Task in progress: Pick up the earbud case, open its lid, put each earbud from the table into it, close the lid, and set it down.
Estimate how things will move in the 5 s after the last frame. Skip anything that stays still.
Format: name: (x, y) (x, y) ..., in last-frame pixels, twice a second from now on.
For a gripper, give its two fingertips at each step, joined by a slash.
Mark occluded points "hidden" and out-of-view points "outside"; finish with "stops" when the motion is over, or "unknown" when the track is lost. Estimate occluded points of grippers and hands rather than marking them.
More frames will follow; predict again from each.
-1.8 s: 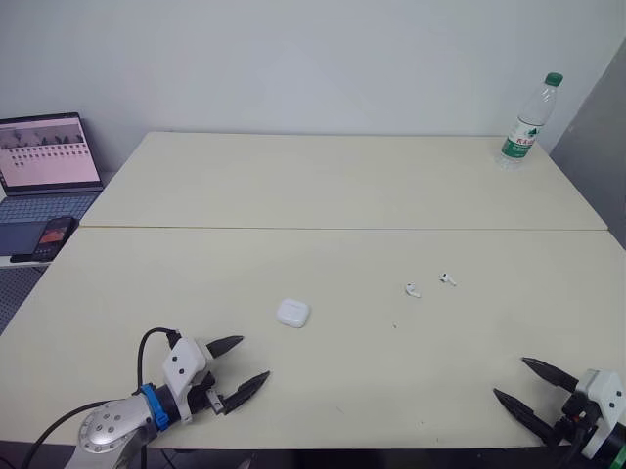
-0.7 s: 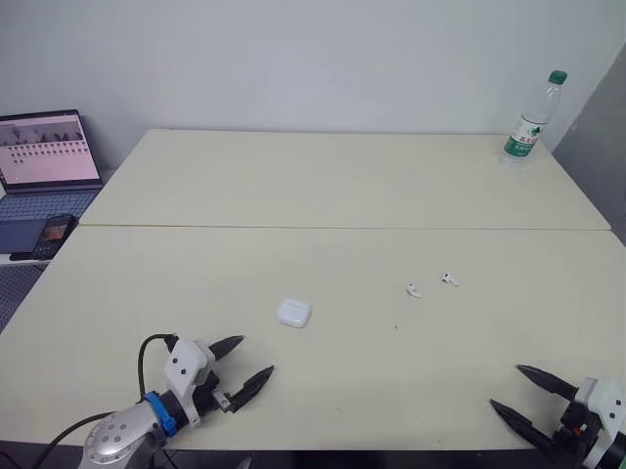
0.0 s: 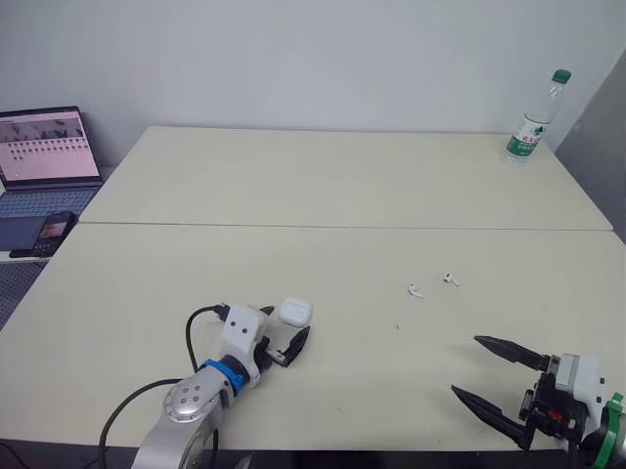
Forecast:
white earbud case: (293, 313) (295, 312) (296, 312) (296, 284) (319, 237) (355, 230) (362, 238) (368, 253) (374, 268) (371, 282) (365, 289)
left gripper: (275, 307)/(310, 326) (280, 306)/(316, 322) (282, 306)/(316, 318) (284, 278)/(312, 290) (308, 230)/(335, 247) (341, 222)/(367, 244) (347, 228)/(368, 252) (347, 237)/(362, 259) (346, 247)/(356, 267) (350, 262)/(356, 284) (355, 275)/(360, 297)
right gripper: (451, 386)/(473, 337) (453, 390)/(475, 340) (453, 391)/(476, 341) (442, 352)/(468, 311) (406, 277)/(434, 259) (366, 245)/(383, 243) (354, 245)/(364, 243) (362, 259)/(374, 254) (371, 274)/(383, 265) (370, 290)/(382, 276) (364, 297)/(377, 278)

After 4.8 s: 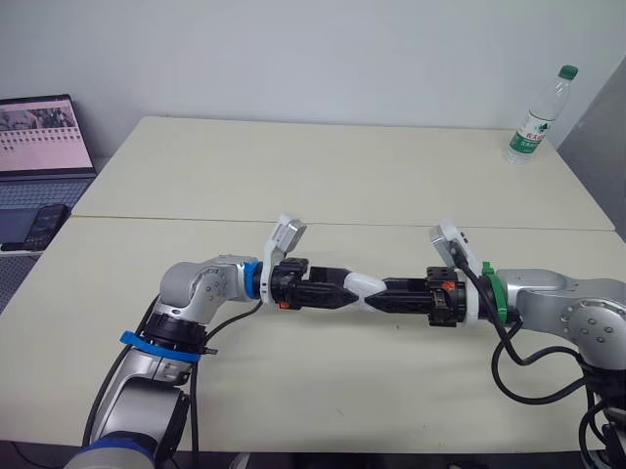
white earbud case: (365, 291) (365, 286) (365, 281) (364, 276) (359, 270) (346, 259) (333, 248) stops
left gripper: (354, 274)/(359, 298) (357, 276)/(361, 295) (359, 278)/(364, 292) (359, 276)/(364, 288) (355, 270)/(361, 281) (343, 261)/(349, 272) (330, 253)/(337, 263) stops
right gripper: (365, 300)/(378, 281) (363, 293)/(376, 273) (362, 287)/(373, 264) (361, 278)/(375, 255) (364, 273)/(382, 251) (382, 285)/(400, 264) (400, 297)/(417, 277) (404, 294)/(416, 282) (406, 291)/(412, 285) (405, 294)/(411, 288) (409, 304)/(414, 297)

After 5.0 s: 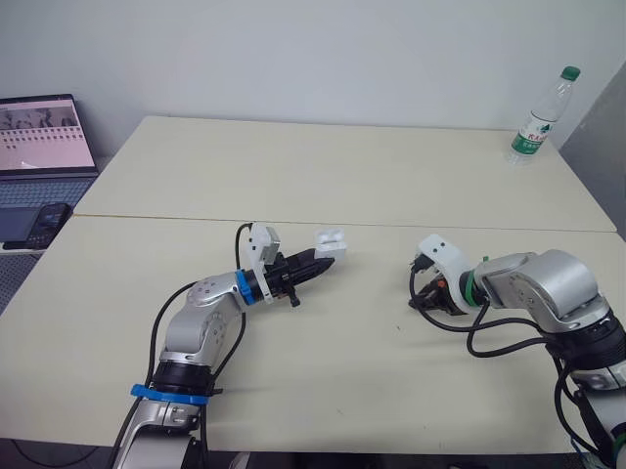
white earbud: hidden hidden (476, 345) (489, 359) (495, 364) (497, 364) (496, 364) (494, 361) (492, 357) stops
right gripper: (409, 304)/(414, 297) (439, 327)/(445, 320) (469, 351)/(476, 342) (484, 364)/(489, 352) (491, 373)/(487, 345) (493, 377)/(481, 327) (493, 373)/(482, 322) (491, 368)/(482, 317) (489, 362)/(481, 312) (489, 360)/(483, 312) (490, 364)/(490, 322)

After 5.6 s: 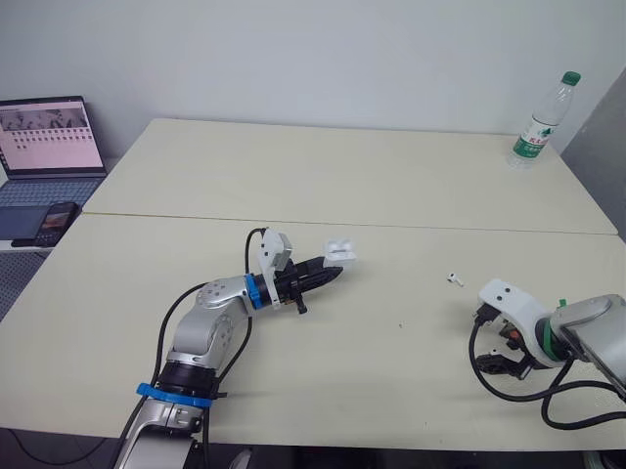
white earbud case: (339, 254) (339, 254) (339, 255) (339, 256) (360, 236) (381, 217) (392, 206) (389, 209) (388, 211) (387, 210) (381, 211)
white earbud: (494, 353) (493, 354) (480, 342) (467, 329) (436, 280) (405, 230) (385, 202) (383, 206) (382, 209) hidden (376, 212)
left gripper: (336, 258)/(343, 268) (336, 258)/(343, 269) (336, 258)/(343, 269) (336, 259)/(343, 270) (356, 240)/(366, 250) (376, 221)/(388, 231) (387, 210)/(400, 220) (384, 214)/(397, 224) (382, 216)/(395, 227) (382, 216)/(395, 226) (375, 217)/(388, 226)
right gripper: (475, 362)/(500, 330) (482, 361)/(499, 343) (471, 347)/(484, 334) (460, 334)/(468, 324) (432, 279)/(441, 273) (403, 224)/(414, 222) (385, 193)/(396, 194) (383, 198)/(392, 199) (377, 200)/(389, 201) (379, 199)/(402, 197) (411, 234)/(440, 221)

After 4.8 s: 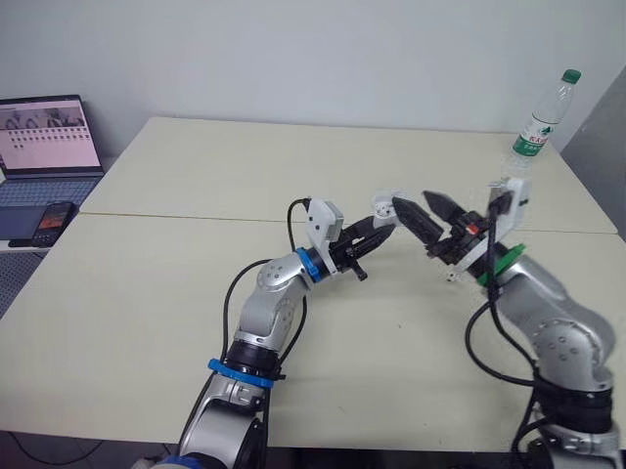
white earbud case: (387, 209) (371, 214) (366, 216) (364, 217) stops
white earbud: (382, 210) (367, 215) (362, 217) (360, 219) stops
white earbud: (454, 279) (454, 279) hidden hidden (508, 359) stops
left gripper: (382, 215)/(395, 225) (364, 219)/(377, 228) (360, 220)/(373, 229) (358, 222)/(370, 230) stops
right gripper: (392, 197)/(423, 191) (439, 288)/(467, 266) (444, 284)/(458, 273) (467, 314)/(473, 303) (495, 351)/(493, 338) (508, 370)/(503, 347) (513, 377)/(505, 339) (517, 384)/(508, 331) (510, 369)/(505, 342) (505, 365)/(503, 349) (504, 367)/(502, 352)

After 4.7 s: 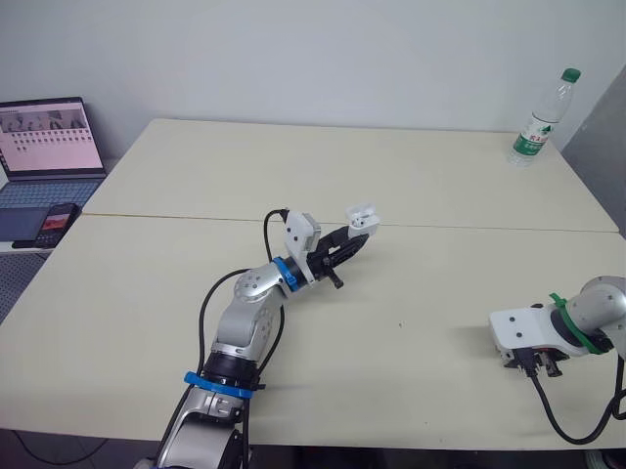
white earbud case: (363, 221) (362, 221) (362, 221) (362, 222) (361, 221) (363, 216) (383, 218) stops
white earbud: (359, 223) (358, 223) (358, 223) (358, 224) (357, 222) (359, 217) (379, 219) stops
white earbud: (509, 360) (509, 361) (510, 362) (500, 353) (479, 326) (430, 241) (412, 199) (395, 204) (400, 208) (397, 209) (395, 212)
left gripper: (357, 225)/(370, 234) (356, 226)/(369, 234) (355, 227)/(368, 235) (355, 227)/(368, 235) (355, 225)/(367, 234) (358, 221)/(370, 229) (377, 223)/(389, 232) stops
right gripper: (504, 366)/(502, 352) (505, 367)/(502, 353) (506, 368)/(503, 354) (496, 359)/(494, 345) (475, 331)/(475, 319) (423, 243)/(429, 233) (406, 195)/(415, 189) (390, 202)/(399, 196) (396, 204)/(405, 198) (392, 205)/(401, 199) (389, 213)/(399, 203)

